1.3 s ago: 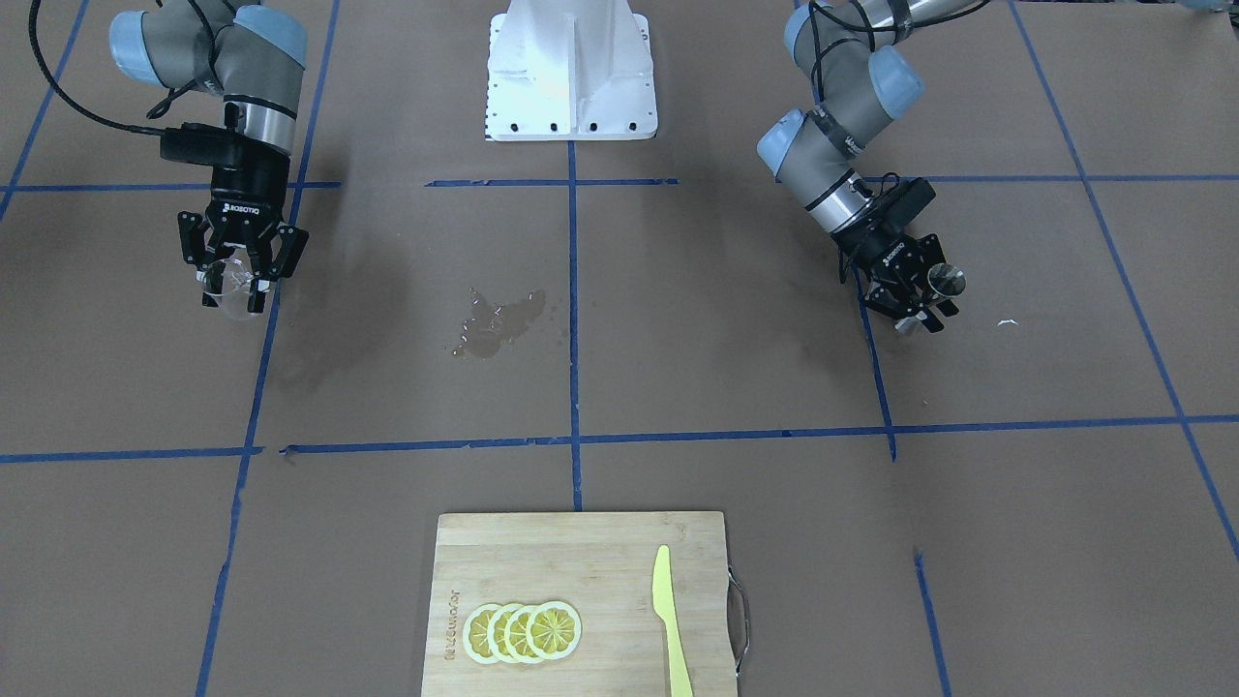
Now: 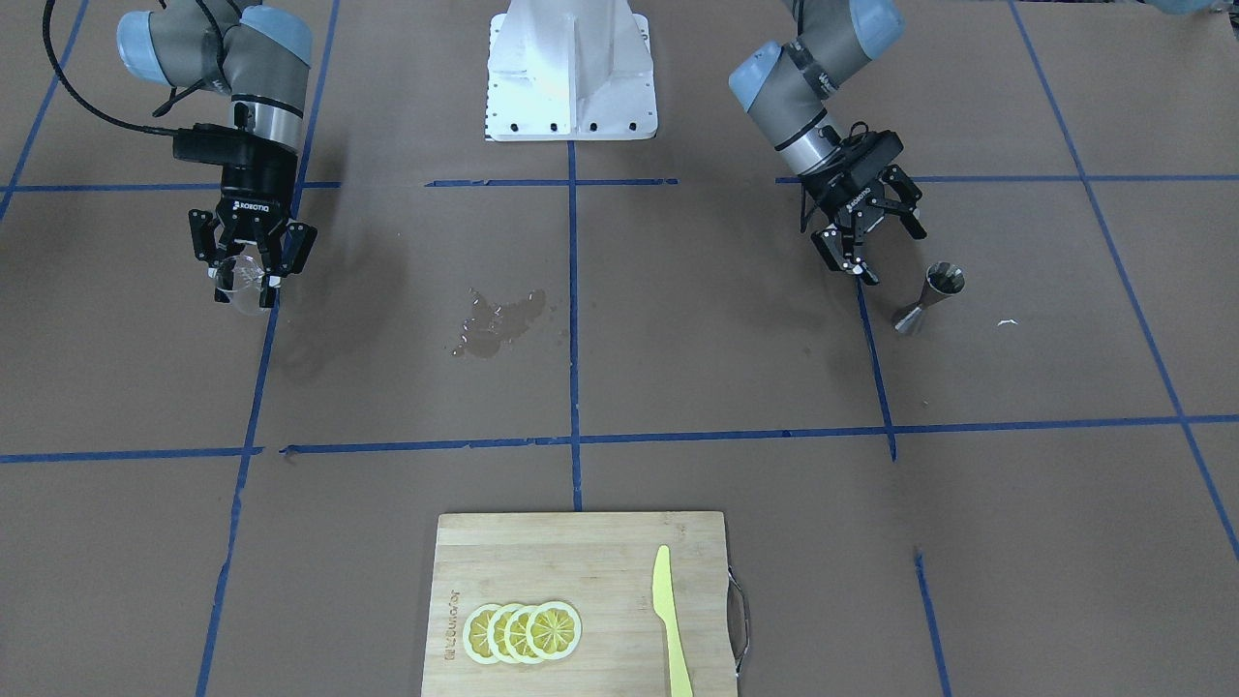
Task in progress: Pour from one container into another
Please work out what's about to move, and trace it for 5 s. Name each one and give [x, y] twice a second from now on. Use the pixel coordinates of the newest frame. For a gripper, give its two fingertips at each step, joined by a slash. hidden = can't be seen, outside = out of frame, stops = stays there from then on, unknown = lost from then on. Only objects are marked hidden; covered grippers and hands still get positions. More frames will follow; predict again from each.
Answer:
robot's left gripper: [921, 241]/[877, 283] [896, 215]/[848, 254] [890, 201]/[837, 238] [893, 199]/[838, 236] [899, 200]/[843, 237] [903, 200]/[847, 237] [906, 199]/[850, 236] [907, 199]/[850, 236] [907, 197]/[849, 234] [894, 190]/[833, 226] [884, 182]/[821, 215]
robot's right gripper: [263, 308]/[225, 302] [266, 308]/[230, 302] [258, 314]/[221, 308] [257, 317]/[221, 311] [254, 320]/[218, 313] [270, 316]/[206, 303] [273, 311]/[207, 298] [253, 304]/[186, 291] [259, 288]/[192, 275] [254, 256]/[185, 244] [281, 202]/[213, 196]

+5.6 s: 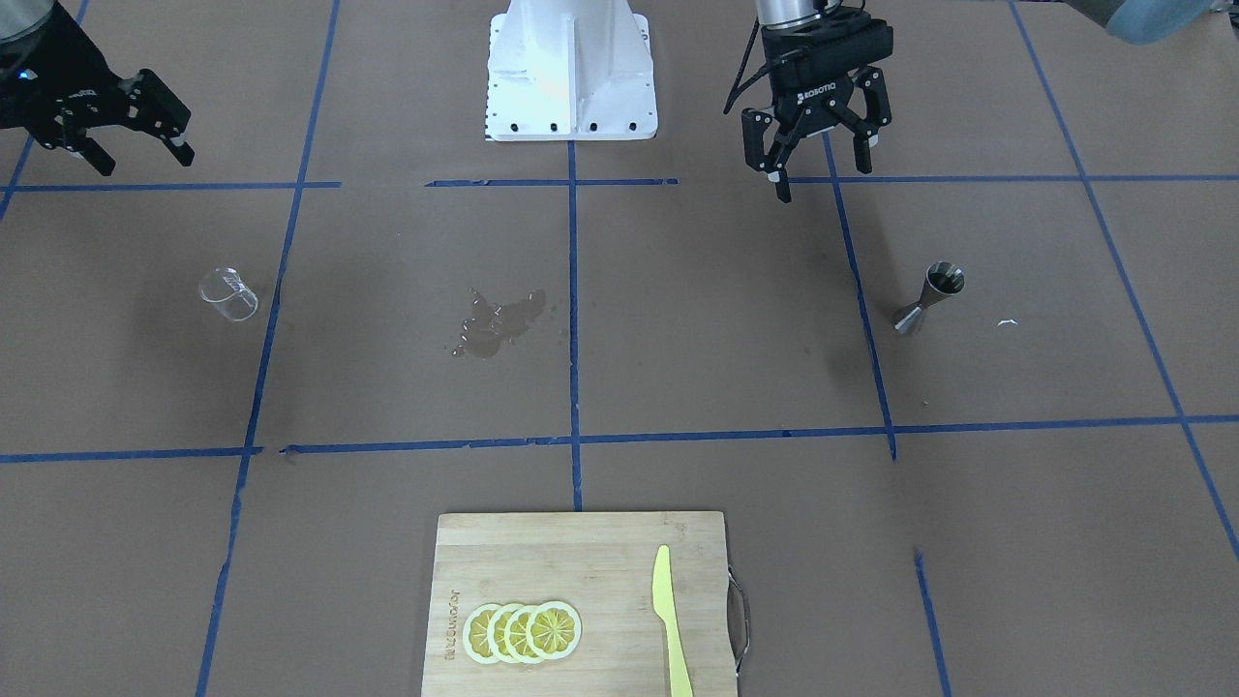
robot's left gripper: [861, 174]/[789, 200] [902, 200]/[815, 213] [1072, 275]/[964, 271] outside outside outside outside outside outside stops
robot's right gripper: [191, 162]/[119, 170] [92, 185]/[8, 201] outside outside outside outside outside outside outside outside outside

